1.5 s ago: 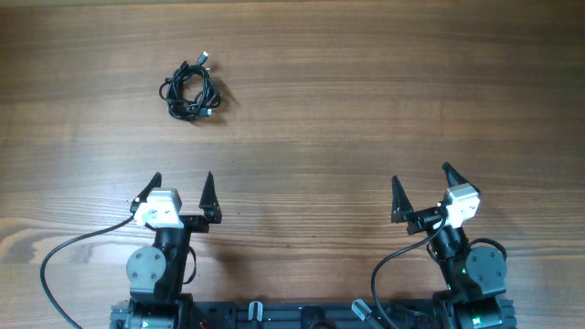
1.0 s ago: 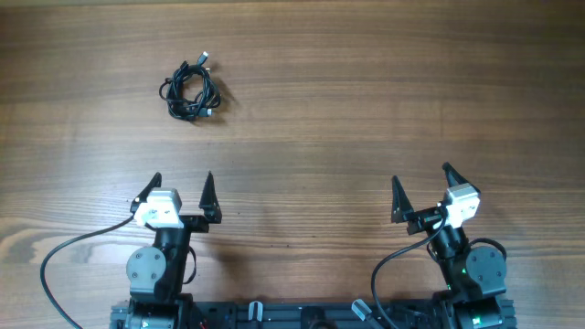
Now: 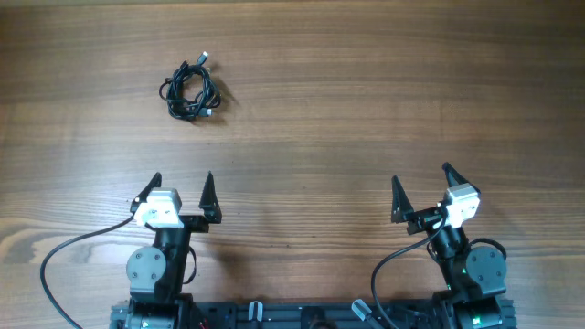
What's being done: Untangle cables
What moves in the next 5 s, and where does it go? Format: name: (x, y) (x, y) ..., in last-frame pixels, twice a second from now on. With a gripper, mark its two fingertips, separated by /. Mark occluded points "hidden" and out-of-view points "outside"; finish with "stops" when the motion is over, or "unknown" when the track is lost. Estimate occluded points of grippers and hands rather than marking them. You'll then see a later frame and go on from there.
robot's left gripper: (161, 174)/(209, 175) (158, 171)/(207, 172) (130, 170)/(189, 176) (135, 130)/(195, 129) (158, 124)/(211, 116) (158, 124)/(211, 116) (156, 100)/(210, 93) (177, 77)/(177, 77) (178, 85)/(194, 80) (195, 95)/(210, 91) (201, 98)/(211, 96)

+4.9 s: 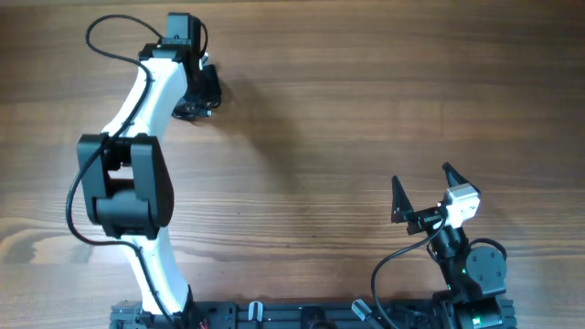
tangled black cable bundle: (191, 90) (191, 105) (208, 124) (242, 145) (279, 164) stops
robot's left gripper: (198, 97)/(211, 94) (206, 101)/(206, 101) (217, 112)/(217, 112) (277, 160)/(277, 160) (281, 166)/(317, 168) (247, 154)/(291, 144) (241, 172)/(281, 158) (242, 171)/(282, 156) (242, 171)/(282, 156) (240, 161)/(280, 148) (263, 166)/(297, 162)

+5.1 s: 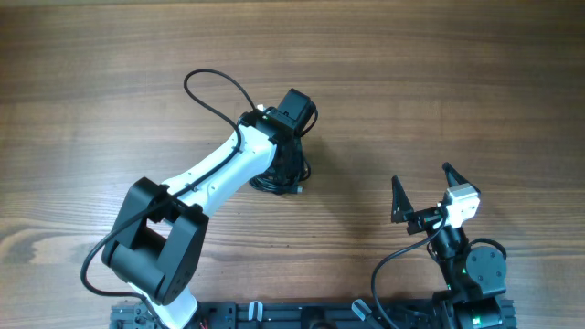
tangled black cable bundle: (279, 164) (280, 164) (280, 164) (269, 158) (259, 152) (255, 149) (255, 150) (253, 153) (253, 153) (253, 154) (253, 158)
robot's left gripper: (268, 166)/(292, 163) (272, 163)/(276, 162) (241, 166)/(261, 160) (244, 154)/(245, 154) (231, 146)/(233, 146) (222, 147)/(246, 140) (265, 156)/(286, 153) (263, 155)/(275, 154) (260, 156)/(276, 155) (257, 162)/(269, 164) (261, 160)/(268, 161)

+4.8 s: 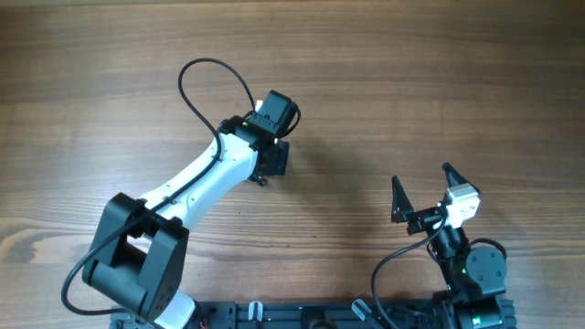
tangled black cable bundle: (253, 155) (253, 162) (261, 145) (287, 144) (308, 175) (307, 187) (308, 180) (309, 173) (310, 167) stops
robot's left gripper: (261, 159)/(268, 161) (262, 163)/(262, 163) (260, 137)/(261, 137) (278, 140)/(278, 140) (300, 185)/(300, 185) (304, 198)/(304, 198) (308, 207)/(308, 207) (276, 146)/(295, 169) (285, 152)/(288, 155) (272, 153)/(272, 153) (264, 150)/(264, 150)
robot's right gripper: (395, 178)/(443, 165) (395, 178)/(443, 165) (393, 179)/(439, 165) (373, 180)/(407, 158) (332, 183)/(339, 173) (326, 165)/(340, 169) (325, 172)/(326, 173) (327, 154)/(328, 153) (328, 160)/(328, 160) (347, 160)/(348, 160) (355, 156)/(357, 156)

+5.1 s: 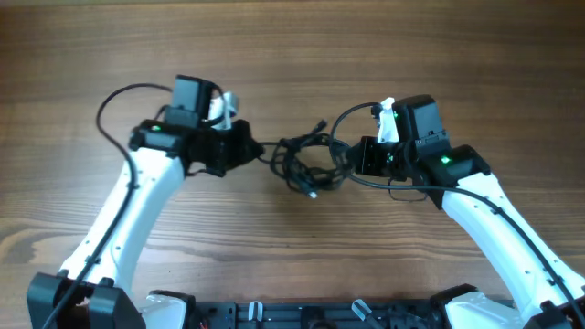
tangled black cable bundle: (309, 163) (291, 165) (274, 167) (292, 185) (289, 183) (289, 183) (288, 180) (283, 170) (291, 156) (291, 143) (283, 136)
robot's left gripper: (257, 150)/(257, 150) (232, 143)/(232, 143) (251, 145)/(251, 145) (283, 176)/(283, 176) (282, 173)/(282, 174) (283, 172)/(284, 173) (282, 178)/(282, 178) (265, 160)/(265, 160) (264, 155)/(273, 169) (250, 148)/(276, 135) (247, 152)/(268, 120)
robot's right gripper: (356, 155)/(358, 155) (338, 162)/(351, 159) (301, 180)/(313, 168) (317, 160)/(336, 157) (318, 165)/(338, 164) (315, 168)/(336, 169) (304, 168)/(322, 159) (303, 194)/(306, 176) (303, 173)/(303, 171) (323, 152)/(325, 149) (293, 153)/(295, 149)

